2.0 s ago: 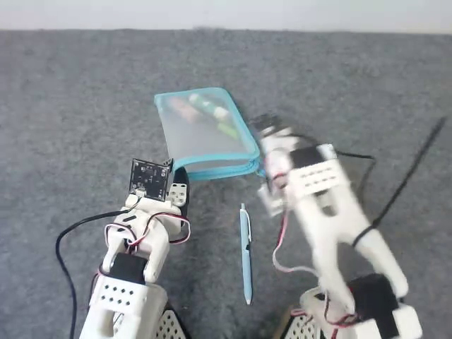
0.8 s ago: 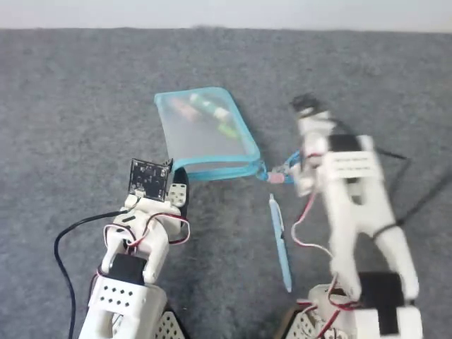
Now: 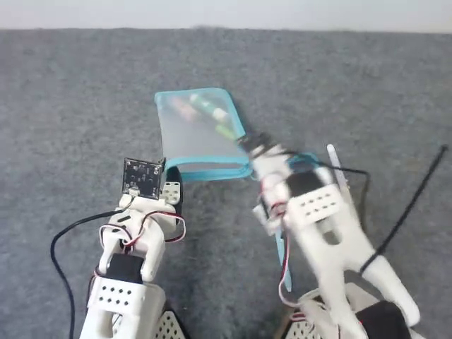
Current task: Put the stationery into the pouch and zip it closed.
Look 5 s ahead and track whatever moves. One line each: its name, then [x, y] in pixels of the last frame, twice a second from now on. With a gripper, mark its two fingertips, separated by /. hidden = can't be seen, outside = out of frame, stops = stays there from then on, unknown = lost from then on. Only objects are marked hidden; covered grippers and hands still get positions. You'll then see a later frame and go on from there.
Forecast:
light blue pen: [281, 243] [281, 243] [294, 237] [316, 227] [336, 197] [353, 186] [362, 188] [367, 187] stops
right gripper: [266, 207]/[278, 199] [264, 212]/[275, 204] [279, 209]/[290, 201] [305, 201]/[318, 194] [330, 176]/[342, 170] [351, 167]/[361, 161] [362, 174]/[374, 167] [365, 188]/[381, 179] [369, 203]/[388, 192] [370, 208]/[387, 198] [370, 207]/[382, 201]

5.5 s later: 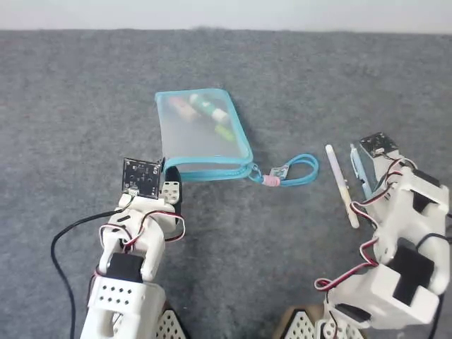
light blue pen: [367, 189] [351, 185] [285, 206] [257, 207] [242, 183] [227, 159] [215, 140] stops
right gripper: [369, 206]/[376, 203] [355, 201]/[362, 198] [296, 220]/[303, 214] [269, 220]/[276, 213] [252, 193]/[264, 184] [236, 166]/[252, 156] [236, 150]/[256, 138] [299, 175]/[319, 165] [338, 193]/[354, 186] [329, 198]/[336, 194] [298, 205]/[305, 200]

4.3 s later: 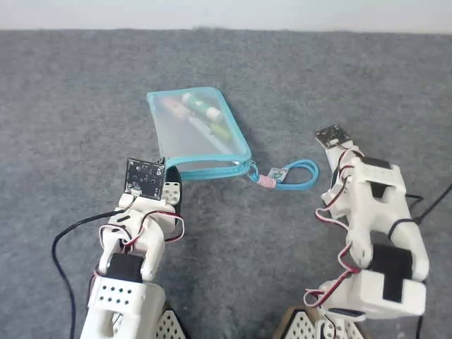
light blue pen: [215, 140] [215, 140] [215, 140] [215, 140] [214, 140] [210, 138] [207, 135] [209, 138] stops
white pastel pen: hidden hidden hidden [242, 192] [224, 173] [210, 151] [197, 137] [201, 139] stops
right gripper: [341, 196]/[349, 192] [310, 202]/[318, 198] [279, 209]/[286, 203] [251, 205]/[258, 199] [230, 183]/[237, 178] [217, 160]/[226, 153] [212, 150]/[227, 140] [233, 173]/[249, 162] [246, 193]/[258, 184] [244, 186]/[255, 178] [251, 184]/[260, 177]

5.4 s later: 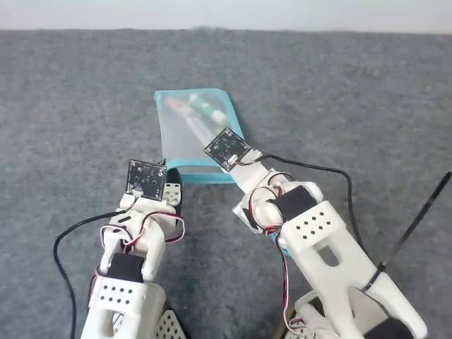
blue mesh zipper pouch: [201, 137] [201, 137] [201, 137] [201, 137] [208, 140] [218, 148] [226, 155] [221, 152] [220, 152] [217, 146] [210, 134]
light blue pen: [215, 143] [215, 143] [215, 143] [215, 143] [221, 148] [229, 159] [235, 168] [232, 166] [232, 165] [232, 158] [227, 144]
white pastel pen: [208, 145] [208, 145] [208, 145] [208, 145] [213, 148] [221, 158] [226, 166] [223, 164] [222, 164] [221, 158] [220, 144]
right gripper: [246, 199]/[254, 192] [249, 191]/[258, 184] [247, 192]/[256, 185] [250, 186]/[258, 179] [237, 189]/[245, 182] [217, 202]/[226, 193] [204, 215]/[216, 200] [227, 221]/[248, 190] [228, 217]/[246, 178] [226, 196]/[243, 164] [234, 162]/[243, 151]

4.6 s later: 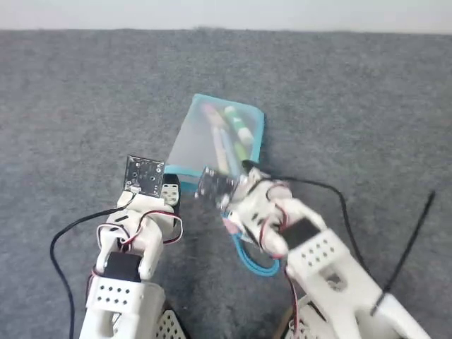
blue mesh zipper pouch: [216, 145] [209, 131] [228, 107] [223, 119] [211, 130] [209, 132] [207, 136] [209, 134] [208, 137] [203, 146] [205, 144]
light blue pen: [232, 157] [226, 141] hidden hidden hidden hidden hidden hidden hidden hidden hidden
white pastel pen: [221, 157] [220, 141] [244, 129] [242, 134] hidden hidden hidden hidden hidden hidden hidden
left gripper: [162, 163]/[171, 173] [161, 155]/[174, 160] [153, 160]/[172, 163] [191, 173]/[217, 184] [208, 178]/[238, 197] [205, 177]/[228, 192] [194, 174]/[202, 179] [198, 179]/[220, 191] [201, 181]/[235, 203] [209, 181]/[235, 203] [203, 179]/[220, 192]
right gripper: [225, 191]/[242, 161] [236, 155]/[244, 148] [254, 140]/[261, 133] [244, 153]/[251, 147] [235, 165]/[243, 158] [233, 169]/[240, 162] [232, 176]/[239, 169] [237, 169]/[244, 163] [239, 169]/[246, 163] [236, 178]/[243, 172] [236, 178]/[243, 172]

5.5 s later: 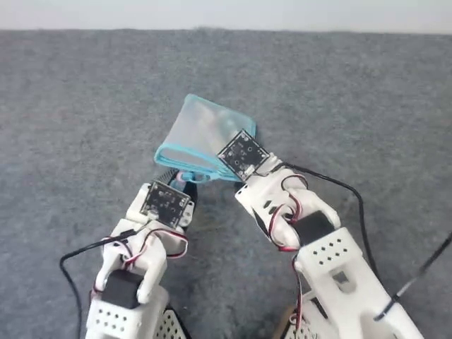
blue mesh zipper pouch: [208, 140] [225, 136] [218, 139] [215, 140] [216, 138] [220, 132] [239, 129] [248, 129] [250, 134] [250, 137] [253, 141]
light blue pen: [226, 145] [239, 139] [234, 146] [232, 148] [232, 146] [235, 140] [252, 131] [258, 133] [258, 139] [258, 141] [259, 143]
white pastel pen: [220, 146] [233, 141] [225, 143] [222, 143] [222, 142] [226, 137] [244, 131] [250, 132] [248, 137] stops
left gripper: [179, 168]/[193, 179] [163, 163]/[177, 174] [156, 161]/[170, 172] [155, 161]/[169, 172] [155, 161]/[169, 172] [158, 161]/[172, 171] [167, 162]/[179, 170] [176, 165]/[194, 175] [193, 176]/[223, 194] [191, 179]/[226, 199] [168, 167]/[208, 183]
right gripper: [237, 171]/[244, 165] [261, 162]/[268, 155] [291, 161]/[299, 156] [259, 174]/[273, 155] [222, 182]/[239, 154] [234, 159]/[241, 152] [262, 148]/[269, 142] [269, 154]/[276, 148] [263, 168]/[271, 161] [260, 174]/[276, 163] [261, 182]/[294, 162]

